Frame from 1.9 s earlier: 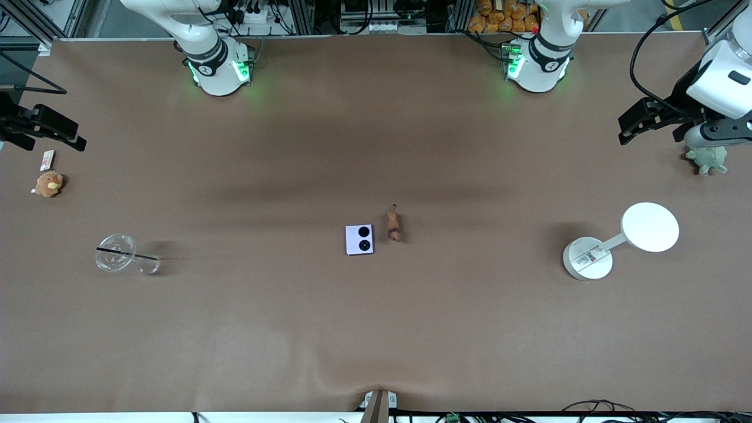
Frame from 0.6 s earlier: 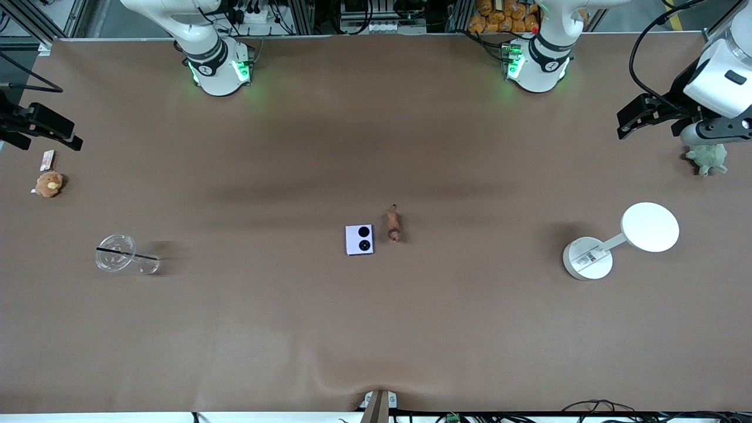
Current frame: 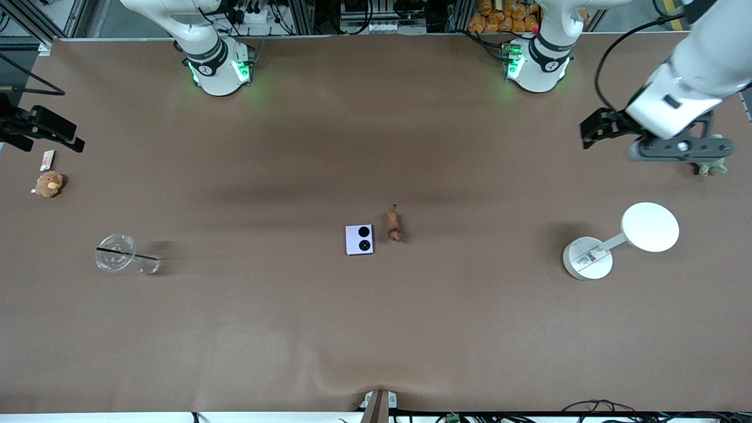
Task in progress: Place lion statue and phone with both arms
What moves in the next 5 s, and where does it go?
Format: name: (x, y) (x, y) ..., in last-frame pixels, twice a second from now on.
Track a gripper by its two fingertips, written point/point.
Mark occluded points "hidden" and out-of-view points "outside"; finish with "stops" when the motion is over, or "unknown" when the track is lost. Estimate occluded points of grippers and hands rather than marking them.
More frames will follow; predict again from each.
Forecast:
robot's left gripper: (584, 147)/(633, 148) (498, 186)/(541, 188) (402, 220)/(439, 216) (384, 238)/(416, 233) (383, 239)/(411, 235) (389, 240)/(402, 238) (417, 262)/(429, 259) (492, 275)/(506, 275) (530, 275)/(543, 277) (534, 272)/(546, 275) (536, 266)/(548, 269)
robot's right gripper: (35, 148)/(82, 149) (56, 160)/(99, 161) (110, 156)/(145, 156) (142, 152)/(172, 162) (187, 163)/(212, 187) (247, 172)/(270, 201) (263, 190)/(293, 209) (282, 216)/(317, 215) (328, 233)/(360, 229) (344, 237)/(374, 232) (344, 235)/(374, 231)

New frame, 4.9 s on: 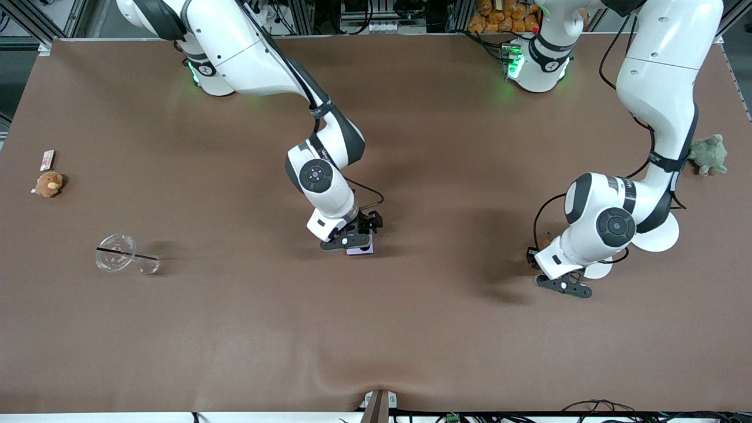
lavender flip phone: (360, 240) (360, 240) (360, 240) (360, 240) (339, 249) (256, 258) (201, 261) (186, 259) (192, 256) stops
robot's left gripper: (534, 267)/(546, 270) (541, 265)/(554, 269) (540, 264)/(563, 270) (540, 263)/(574, 272) (547, 254)/(586, 265) (585, 216)/(632, 224) (629, 213)/(680, 217) (641, 165)/(695, 168) (648, 140)/(701, 141) stops
robot's right gripper: (345, 235)/(374, 231) (343, 235)/(372, 231) (345, 234)/(374, 233) (346, 235)/(371, 233) (331, 241)/(358, 241) (252, 241)/(280, 248) (178, 252)/(205, 255) (173, 250)/(199, 250) (172, 248)/(202, 248) (167, 250)/(198, 250) (134, 248)/(169, 248)

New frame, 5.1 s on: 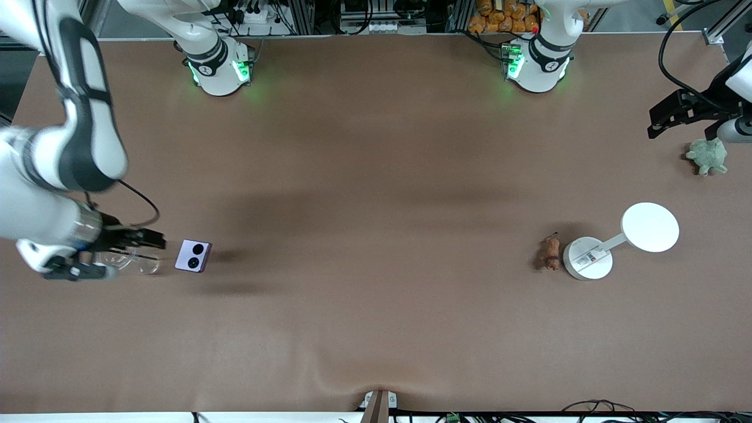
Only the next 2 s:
robot's left gripper: (651, 137)/(704, 137) (645, 136)/(697, 136) (635, 133)/(687, 134) stops
robot's right gripper: (127, 246)/(163, 245) (71, 202)/(115, 200) (49, 166)/(96, 167) (38, 139)/(87, 140) (36, 138)/(86, 139)

